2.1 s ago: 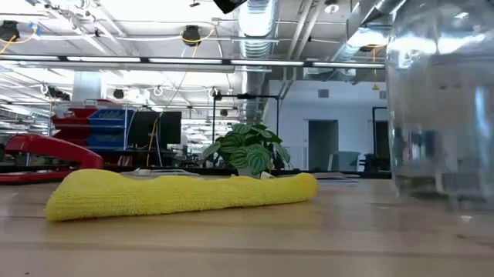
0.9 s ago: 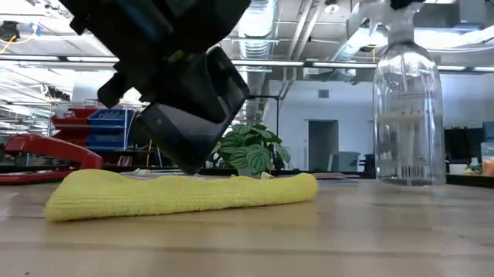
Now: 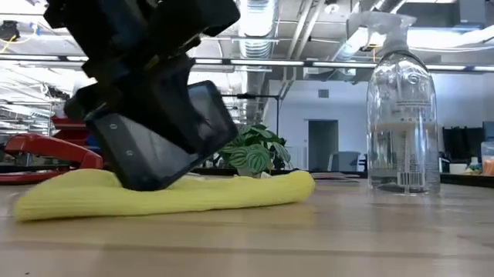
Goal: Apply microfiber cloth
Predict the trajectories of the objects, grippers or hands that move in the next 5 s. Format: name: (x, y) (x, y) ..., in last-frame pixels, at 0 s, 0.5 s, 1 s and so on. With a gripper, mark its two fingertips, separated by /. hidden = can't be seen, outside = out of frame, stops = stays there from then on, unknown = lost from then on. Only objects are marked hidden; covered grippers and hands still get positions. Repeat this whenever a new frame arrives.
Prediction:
yellow microfiber cloth: (164, 195) (139, 199) (139, 200) (139, 201) (139, 202) (139, 202) (138, 202) (122, 171) (100, 116) (101, 134) (107, 137)
black smartphone: (161, 136) (135, 148) (129, 126) (123, 104) (106, 89) (80, 91) (81, 118) (79, 131) hidden hidden hidden
left gripper: (196, 151)/(193, 144) (166, 176)/(164, 167) (144, 157)/(146, 150) (121, 138)/(127, 132) (92, 120)/(97, 115) (58, 111)/(60, 107) (57, 139)/(60, 133) (56, 154)/(59, 147) outside (55, 125)/(59, 119) (60, 119)/(64, 114)
right gripper: outside outside outside outside outside (264, 91)/(305, 137) (243, 164)/(280, 177) (204, 141)/(224, 141) (152, 38)/(164, 41) (125, 84)/(142, 88) (128, 88)/(145, 93)

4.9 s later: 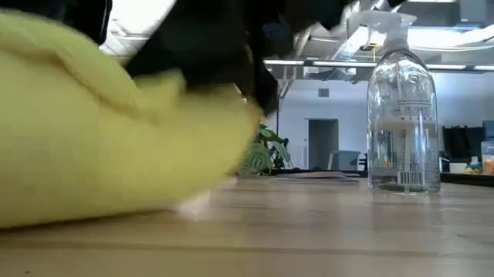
yellow microfiber cloth: (104, 131) (117, 162) (117, 156) (114, 141) (125, 141) (159, 163) (192, 185) (221, 206) (243, 225) stops
black smartphone: hidden (104, 104) hidden hidden hidden hidden hidden (181, 31) hidden hidden (253, 16)
left gripper: (58, 119)/(62, 114) (68, 119)/(72, 113) (64, 119)/(69, 113) (58, 119)/(63, 113) (69, 106)/(71, 102) (105, 74)/(103, 75) (142, 42)/(135, 48) (164, 23)/(154, 32) outside outside (164, 47)/(150, 33)
right gripper: (122, 79)/(139, 85) (153, 122)/(168, 124) (153, 112)/(168, 114) (145, 89)/(160, 92) (173, 76)/(189, 80) (255, 79)/(270, 83) (337, 83)/(352, 86) (386, 85)/(401, 88) outside outside (306, 8)/(315, 7)

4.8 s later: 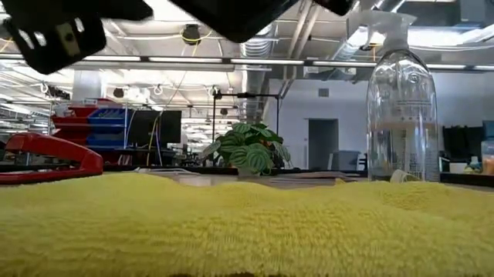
black smartphone: (239, 4) (274, 33) (309, 63) (324, 72) (325, 70) (312, 60) (291, 42) (271, 25) (257, 17) (237, 22) (212, 14)
left gripper: (151, 14)/(139, 0) (185, 98)/(166, 83) (220, 182)/(194, 165) (226, 212)/(205, 200) (149, 196)/(166, 195) outside outside outside outside outside outside
right gripper: (297, 0)/(305, 0) (320, 19)/(329, 18) (344, 38)/(353, 35) (354, 44)/(364, 40) (356, 43)/(366, 39) (348, 37)/(358, 31) (335, 26)/(342, 19) (321, 14)/(327, 6) (312, 10)/(319, 1) (313, 5)/(317, 0) (297, 0)/(303, 0)

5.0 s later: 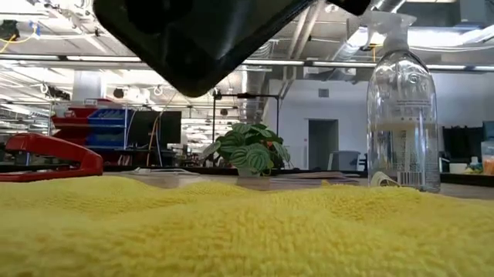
yellow microfiber cloth: (243, 229) (243, 229) (243, 229) (243, 229) (243, 229) (221, 204) (194, 173) (166, 142) (151, 140) (152, 162) (154, 169)
black smartphone: (212, 14) (205, 9) (241, 41) (223, 59) (165, 63) (151, 69) (149, 77) (147, 85) (171, 92) (193, 98) (197, 98)
left gripper: outside outside outside (247, 0)/(243, 0) (201, 0)/(197, 0) (181, 12)/(178, 11) (172, 27)/(169, 24) (162, 42)/(160, 37) (181, 46)/(178, 40) (201, 52)/(197, 46) (203, 52)/(199, 46)
right gripper: (297, 0)/(303, 0) (286, 0)/(292, 0) (316, 8)/(322, 2) (310, 9)/(315, 2) (268, 2)/(282, 0) (259, 18)/(273, 19) (259, 40)/(272, 42) (259, 62)/(270, 65) (206, 50)/(217, 54) (185, 78)/(198, 82) (184, 90)/(198, 94)

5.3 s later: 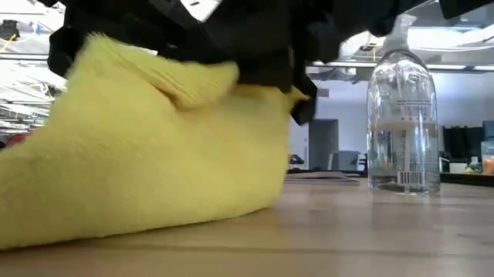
yellow microfiber cloth: (147, 154) (147, 169) (144, 192) (158, 208) (183, 212) (209, 215) (274, 215) (306, 214) (346, 206) (345, 206) (329, 208)
black smartphone: (193, 96) (203, 96) (203, 98) (199, 99) (192, 98) (186, 96) (200, 106) (222, 116) (214, 122) (195, 118) (179, 90)
left gripper: (197, 48)/(193, 42) (211, 47)/(207, 41) (217, 45)/(213, 38) (217, 40)/(212, 35) (212, 33)/(208, 28) (208, 26)/(203, 22) (222, 26)/(217, 22) (238, 40)/(232, 35) (216, 51)/(211, 45) (192, 57)/(187, 51) (180, 39)/(175, 34)
right gripper: (171, 65)/(185, 71) (168, 90)/(180, 92) (183, 131)/(192, 128) (217, 159)/(224, 153) (251, 164)/(257, 158) (285, 170)/(289, 162) (328, 147)/(328, 139) (384, 133)/(383, 123) outside outside (238, 132)/(230, 96)

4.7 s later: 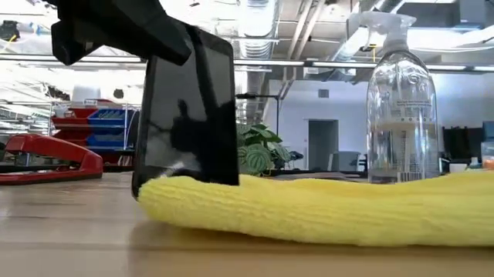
yellow microfiber cloth: (336, 209) (324, 208) (329, 164) (322, 85) (341, 98) (345, 77) (319, 38) (310, 40) (349, 55) (331, 88) (328, 108)
black smartphone: (188, 115) (174, 73) (141, 84) (162, 66) (207, 40) (224, 26) (227, 20) (186, 35) (172, 52) (210, 36) (217, 34)
left gripper: (186, 61)/(181, 55) (176, 25)/(171, 20) (150, 32)/(147, 27) (158, 16)/(156, 11) (186, 2)/(183, 0) outside outside (189, 0)/(185, 0) (188, 7)/(184, 4) (211, 2)/(207, 1) (216, 0)/(212, 0)
right gripper: outside (238, 132)/(230, 96) (236, 110)/(241, 99) (243, 32)/(255, 33) (228, 23)/(237, 19) (226, 7)/(234, 6) outside outside outside (232, 0)/(243, 0) (234, 10)/(244, 8)

